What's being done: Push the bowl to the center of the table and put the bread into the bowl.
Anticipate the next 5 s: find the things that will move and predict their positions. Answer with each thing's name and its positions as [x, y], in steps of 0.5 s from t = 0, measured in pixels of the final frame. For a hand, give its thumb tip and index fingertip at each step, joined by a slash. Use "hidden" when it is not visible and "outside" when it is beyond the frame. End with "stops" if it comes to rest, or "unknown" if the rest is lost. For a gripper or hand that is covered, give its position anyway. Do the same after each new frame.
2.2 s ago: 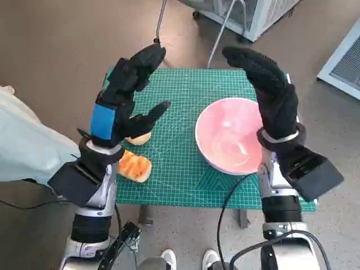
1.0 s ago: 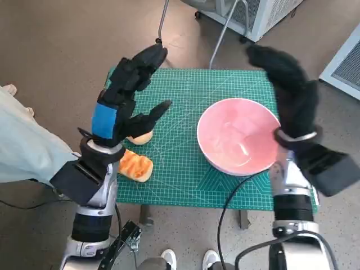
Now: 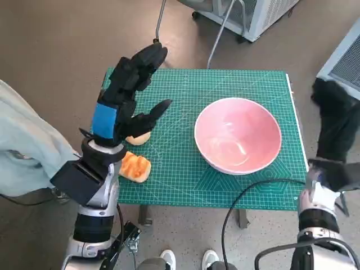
pink bowl: [238, 137] [238, 137] [232, 135] [226, 134] [218, 131] [210, 128] stops
left robot hand: [171, 101]/[166, 49] [171, 101]/[167, 51] [167, 102]/[163, 53] [163, 104]/[160, 55] [159, 107]/[155, 59] [155, 110]/[151, 63] [139, 119]/[138, 73] [124, 131]/[126, 84] [117, 153]/[134, 111] [116, 170]/[139, 133] [120, 177]/[146, 146]
right robot hand: [359, 105]/[318, 82] [335, 116]/[302, 103] [318, 113]/[289, 102] [300, 110]/[276, 101] [293, 103]/[269, 95] [286, 96]/[262, 89] [297, 81]/[263, 70] [308, 62]/[262, 46] [303, 68]/[245, 42] [303, 74]/[240, 42] [300, 78]/[234, 46]

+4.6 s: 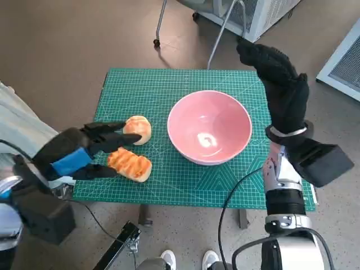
long striped bread: [129, 164] [129, 164] [129, 164] [129, 164] [129, 164] [128, 164] [128, 163] [132, 147] [150, 132] [175, 126] [199, 120]
left robot hand: [116, 173]/[141, 137] [121, 178]/[147, 148] [127, 176]/[151, 147] [129, 177]/[152, 149] [128, 179]/[152, 154] [126, 178]/[148, 157] [125, 177]/[147, 157] [128, 162]/[153, 138] [144, 148]/[171, 121] [166, 140]/[197, 112] [188, 132]/[223, 103]
right robot hand: [303, 74]/[239, 41] [299, 79]/[233, 47] [304, 81]/[236, 48] [306, 82]/[237, 48] [306, 83]/[238, 49] [305, 83]/[238, 50] [305, 84]/[237, 51] [306, 84]/[238, 52] [308, 84]/[239, 52] [311, 83]/[240, 52] [313, 83]/[242, 53]

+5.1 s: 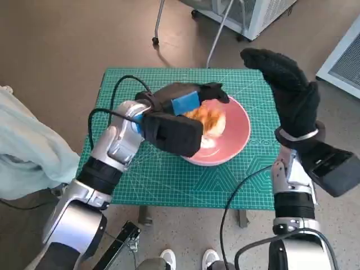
long striped bread: [204, 119] [206, 125] [207, 131] stops
round bread bun: hidden [137, 128] [137, 128] [137, 128] [137, 128] [137, 128] [137, 128] [137, 128] [134, 129] [127, 127] [139, 102]
left robot hand: [192, 130]/[228, 101] [195, 127]/[226, 84] [170, 121]/[199, 70] [136, 120]/[160, 69] [115, 127]/[138, 82] [117, 136]/[141, 99] [129, 139]/[151, 106] [133, 141]/[151, 116] [132, 141]/[147, 124] [125, 140]/[141, 124] [128, 115]/[152, 92]

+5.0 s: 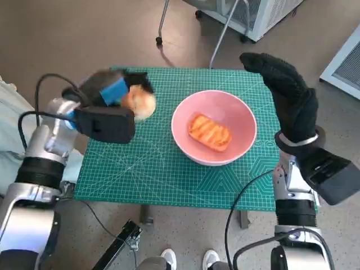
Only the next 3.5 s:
round bread bun: [139, 102] [173, 96] [187, 120] [208, 143] [213, 147] stops
left robot hand: [128, 115]/[152, 92] [165, 107]/[188, 85] [176, 130]/[207, 105] [179, 133]/[213, 98] [182, 118]/[206, 70] [177, 101]/[175, 35] [173, 104]/[165, 37] [168, 98]/[158, 35]
right robot hand: [312, 89]/[241, 57] [311, 88]/[240, 57] [311, 90]/[240, 58] [311, 90]/[241, 59] [312, 91]/[241, 57] [316, 85]/[241, 48] [306, 78]/[232, 38] [299, 79]/[227, 38]

